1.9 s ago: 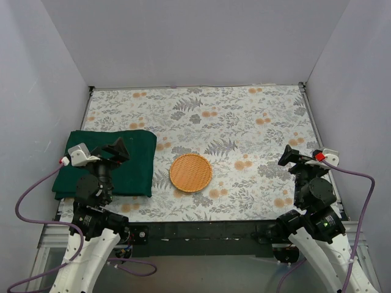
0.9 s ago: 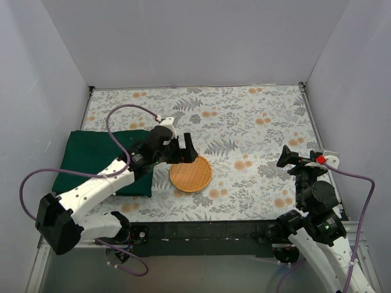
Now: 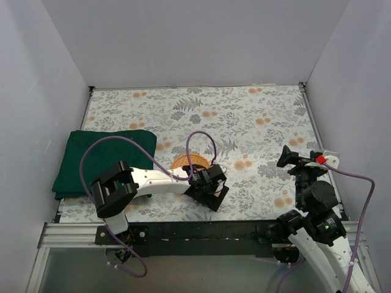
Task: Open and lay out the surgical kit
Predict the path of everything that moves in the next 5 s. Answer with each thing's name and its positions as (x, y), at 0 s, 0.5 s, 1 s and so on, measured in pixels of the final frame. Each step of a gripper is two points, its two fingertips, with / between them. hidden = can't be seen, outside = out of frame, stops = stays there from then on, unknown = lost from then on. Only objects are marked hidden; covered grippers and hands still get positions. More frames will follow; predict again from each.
round orange woven mat: (190, 172) (181, 151) (172, 122) (173, 110) stops
dark green surgical drape: (105, 164) (105, 164) (105, 164) (105, 164) (105, 164) (105, 164) (105, 164) (106, 163) (113, 163) (130, 164) (159, 163)
robot's left gripper: (196, 198)/(215, 209) (187, 173)/(206, 180) (175, 141)/(194, 144) (167, 130)/(186, 129) (137, 114)/(159, 109) (79, 152)/(93, 135) (74, 158)/(86, 140) (78, 156)/(90, 138) (84, 154)/(98, 138) (91, 153)/(106, 138) (105, 151)/(122, 137)
robot's right gripper: (286, 145)/(311, 150) (286, 145)/(311, 150) (285, 145)/(310, 150) (278, 146)/(302, 148) (233, 147)/(252, 145) (175, 150)/(191, 148) (145, 163)/(159, 162) (146, 163)/(149, 163) (153, 162)/(153, 162) (172, 162)/(172, 162) (203, 160)/(203, 160)

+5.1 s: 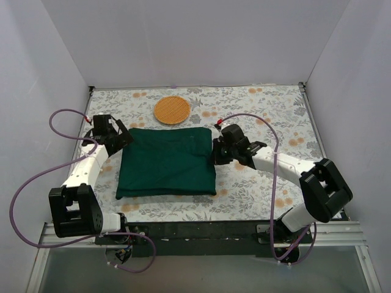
dark green surgical drape: (167, 162) (188, 162) (203, 166) (203, 166) (203, 166) (203, 166) (203, 166) (203, 166) (209, 165) (224, 163) (238, 165)
robot's left gripper: (112, 153)/(130, 141) (146, 163)/(157, 157) (158, 167)/(167, 164) (144, 153)/(163, 145) (107, 147)/(128, 137) (94, 154)/(114, 141) (95, 154)/(116, 140) (97, 153)/(117, 140) stops
robot's right gripper: (210, 161)/(210, 161) (232, 162)/(232, 162) (245, 164)/(246, 164) (239, 158)/(258, 155) (179, 177)/(192, 163) (154, 196)/(159, 180) (157, 191)/(159, 186) (161, 182)/(161, 182) (224, 136)/(224, 136) (321, 127)/(321, 127) (339, 153)/(339, 153)

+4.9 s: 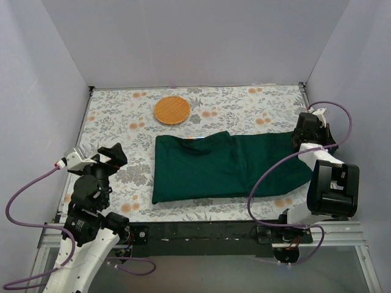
robot's left gripper: (98, 153)/(118, 142) (105, 150)/(126, 141) (141, 139)/(161, 135) (198, 151)/(221, 155) (231, 173)/(248, 184) (238, 182)/(250, 192) (240, 186)/(245, 191) (243, 188)/(244, 189) (243, 188)/(244, 189) (241, 184)/(243, 185) (240, 182)/(241, 183)
robot's right gripper: (338, 147)/(338, 147) (331, 148)/(339, 151) (307, 121)/(329, 133) (296, 122)/(319, 131) (300, 124)/(325, 133) (301, 127)/(325, 135) (300, 128)/(325, 136) stops

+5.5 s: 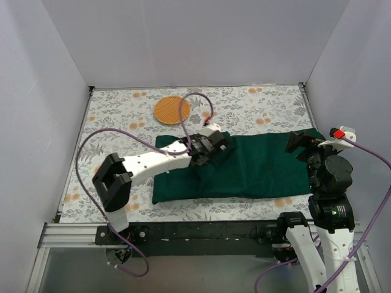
dark green surgical drape: (241, 165) (214, 166) (202, 168) (201, 168) (200, 168) (200, 168) (200, 168) (200, 168) (200, 168) (200, 167) (199, 162)
robot's left gripper: (193, 154)/(194, 155) (85, 157)/(87, 157) (66, 183)/(67, 182) (52, 175)/(55, 171) (71, 163)/(84, 145) (106, 168)/(120, 153) (97, 170)/(108, 153) (109, 157)/(120, 140) (112, 166)/(122, 151) (112, 163)/(117, 156) (114, 156)/(115, 155)
robot's right gripper: (293, 131)/(317, 137) (282, 134)/(307, 136) (281, 137)/(305, 138) (279, 137)/(303, 138) (266, 139)/(288, 138) (255, 150)/(276, 150) (259, 158)/(280, 161) (270, 152)/(289, 160) (279, 161)/(292, 168) (282, 162)/(288, 165) (284, 160)/(284, 160)

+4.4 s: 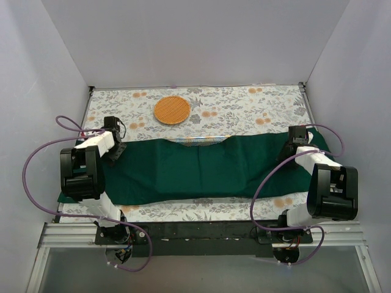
dark green surgical drape: (200, 168) (199, 163) (198, 158) stops
metal mesh tray with surgical instruments: (199, 166) (198, 162) (196, 158) (195, 153) stops
robot's left gripper: (112, 165)/(118, 155) (114, 156)/(115, 156) (112, 148)/(113, 148) (103, 155)/(114, 141) (106, 170)/(117, 154) (100, 179)/(108, 161) (121, 137)/(132, 120) (135, 140)/(148, 127) (138, 139)/(145, 133) (140, 134)/(140, 133) (138, 137)/(138, 137)
robot's right gripper: (281, 162)/(289, 166) (284, 161)/(284, 161) (282, 151)/(282, 151) (279, 148)/(286, 153) (276, 159)/(286, 165) (279, 165)/(292, 174) (263, 160)/(282, 166) (260, 160)/(279, 164) (260, 159)/(279, 164) (261, 159)/(280, 164) (257, 148)/(277, 153)

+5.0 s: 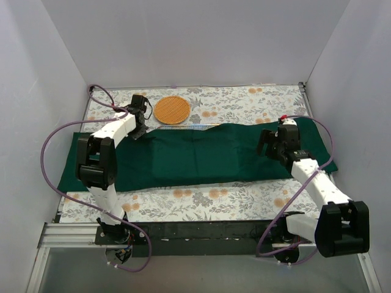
dark green surgical drape: (195, 156) (195, 156) (195, 156) (195, 156) (195, 156) (195, 156) (195, 156) (196, 156) (198, 165) (200, 178) (200, 183)
robot's left gripper: (138, 137)/(138, 137) (137, 134)/(138, 134) (137, 134)/(138, 133) (137, 134)/(138, 133) (137, 134)/(137, 133) (136, 133)/(137, 133) (126, 122)/(127, 122) (114, 147)/(115, 147) (113, 187)/(115, 186) (109, 187)/(121, 181) (129, 162)/(144, 148)
robot's right gripper: (257, 148)/(277, 153) (243, 119)/(262, 123) (234, 124)/(251, 128) (240, 128)/(252, 130) (243, 126)/(250, 128) (249, 126)/(249, 126) (253, 124)/(253, 124) (263, 142)/(263, 142) (269, 186)/(269, 186) (261, 197)/(275, 192) (253, 166)/(271, 167)

